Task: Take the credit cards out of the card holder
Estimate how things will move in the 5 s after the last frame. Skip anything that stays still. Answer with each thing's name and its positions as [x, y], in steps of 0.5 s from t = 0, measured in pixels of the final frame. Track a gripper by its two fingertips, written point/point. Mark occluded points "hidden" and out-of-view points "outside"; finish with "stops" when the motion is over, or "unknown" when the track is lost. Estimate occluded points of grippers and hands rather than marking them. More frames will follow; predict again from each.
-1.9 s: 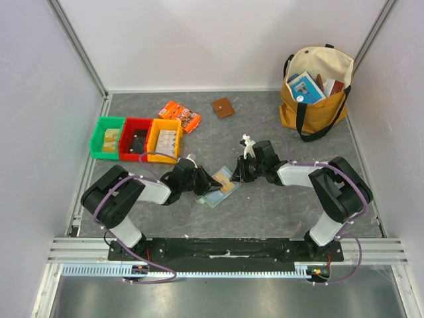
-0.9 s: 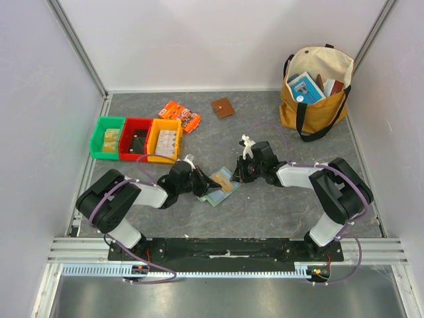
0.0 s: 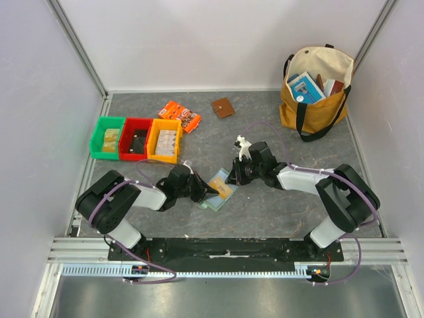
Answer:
gold credit card: [221, 188] [220, 190] [219, 191] [217, 192] [208, 194] [181, 166] [134, 141] [108, 134] [108, 137] [110, 139] hidden
robot's left gripper: [218, 193]/[218, 193] [217, 194]/[217, 194] [214, 197]/[217, 195] [215, 195]/[215, 195] [206, 200]/[206, 200] [182, 170]/[182, 170] [133, 143]/[133, 143] [105, 136]/[105, 136] [110, 136]/[110, 136] [111, 148]/[113, 141] [156, 134]/[162, 129]
robot's right gripper: [226, 182]/[227, 181] [227, 183]/[227, 183] [227, 184]/[227, 183] [226, 184]/[227, 183] [226, 183]/[227, 183] [229, 178]/[234, 177] [233, 176]/[248, 171] [236, 178]/[252, 173] [237, 179]/[253, 174] [238, 179]/[254, 173] [234, 180]/[249, 175]

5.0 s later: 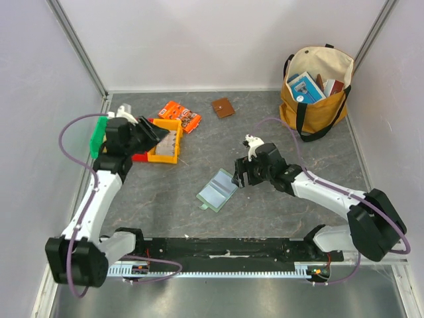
pale green card holder: [218, 190] [218, 190] [218, 190] [217, 190] [210, 195] [204, 198] [204, 198] [207, 198] [214, 199] stops
robot's left gripper: [161, 136]/[167, 131] [204, 184]/[209, 183] [206, 198]/[206, 198] [205, 200]/[205, 200] [202, 201]/[202, 201] [196, 191]/[204, 190] [183, 198]/[193, 196] [181, 203]/[188, 200] [194, 203]/[194, 203] [195, 205]/[196, 204] [188, 204]/[196, 199]
robot's right gripper: [233, 181]/[248, 175] [228, 183]/[239, 178] [228, 187]/[236, 184] [227, 190]/[232, 187] [223, 196]/[225, 194] [215, 202]/[219, 198] [210, 197]/[215, 194] [209, 198]/[217, 195] [207, 199]/[213, 196] [195, 207]/[200, 203] [212, 187]/[224, 181]

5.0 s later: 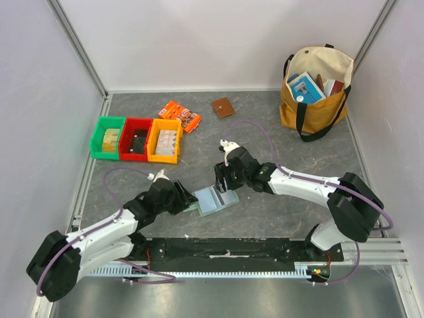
robot's left gripper: [189, 205]/[197, 199] [196, 202]/[200, 199] [196, 202]/[199, 200] [197, 203]/[200, 200] [198, 202]/[200, 201] [206, 188]/[209, 186] [214, 194]/[217, 192] [218, 196]/[221, 194] stops
robot's right gripper: [215, 187]/[227, 182] [221, 193]/[233, 188] [223, 193]/[235, 188] [222, 194]/[230, 191] [218, 191]/[224, 189] [231, 188]/[234, 187] [230, 192]/[232, 191] [229, 192]/[231, 192] [235, 190]/[237, 189] [233, 193]/[233, 193] [232, 193]/[233, 193]

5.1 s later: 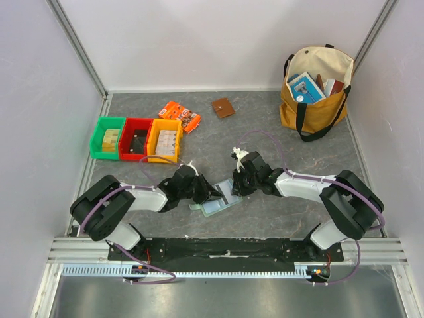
silver card with black stripe: [227, 192] [224, 193] [223, 194] [223, 194] [223, 194] [223, 194] [223, 194] [223, 194] [220, 198] stops
robot's left gripper: [221, 196]/[221, 195] [219, 199]/[219, 199] [218, 201]/[218, 201] [216, 204]/[217, 203] [217, 202]/[218, 201] [218, 199]/[219, 199] [218, 199]/[219, 199] [219, 199]/[219, 199] [216, 203]/[216, 203] stops

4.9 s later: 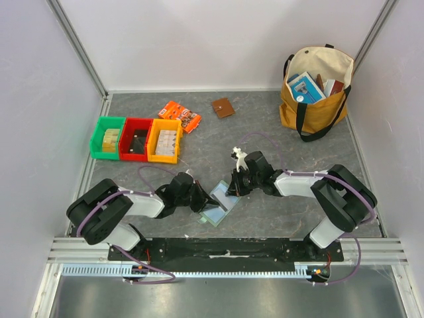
silver card with black stripe: [222, 199] [220, 201] [218, 203] [216, 204] [212, 203] [207, 186] [201, 169] [214, 176] [217, 171] [221, 152] [219, 152]
robot's left gripper: [218, 204]/[218, 204] [216, 206]/[216, 206] [213, 208]/[214, 207] [214, 207]/[215, 206] [207, 207]/[207, 207] [195, 186]/[195, 186] [196, 166]/[196, 166] [210, 180]/[210, 180] [211, 169]/[213, 180] [197, 149]/[211, 148] [212, 152]/[219, 146]
robot's right gripper: [227, 194]/[227, 194] [227, 193]/[227, 193] [227, 193]/[227, 193] [227, 193]/[227, 193] [227, 193]/[227, 193] [231, 182]/[236, 180] [227, 172]/[238, 159] [216, 192]/[217, 171] [213, 179]/[213, 179] [225, 156]/[225, 156] [226, 155]/[226, 155]

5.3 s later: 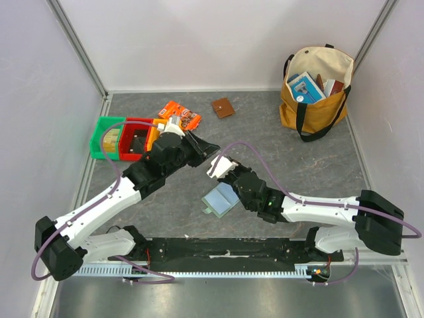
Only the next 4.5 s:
silver card with black stripe: [217, 152] [194, 144] [171, 135] [164, 137] [166, 143] hidden hidden [166, 143] stops
robot's left gripper: [217, 148]/[219, 147] [200, 140]/[200, 140] [169, 128]/[169, 128] [164, 129]/[164, 129] [166, 136]/[168, 136] [154, 119]/[166, 120] [204, 181]/[209, 182] [213, 203]/[213, 203] [212, 202]/[213, 202] [202, 204]/[204, 204]
robot's right gripper: [227, 156]/[227, 156] [219, 169]/[233, 155] [220, 183]/[236, 165] [226, 188]/[241, 173] [229, 185]/[246, 171] [232, 191]/[245, 184] [232, 193]/[243, 188] [232, 194]/[235, 193] [229, 191]/[233, 189] [231, 195]/[237, 193]

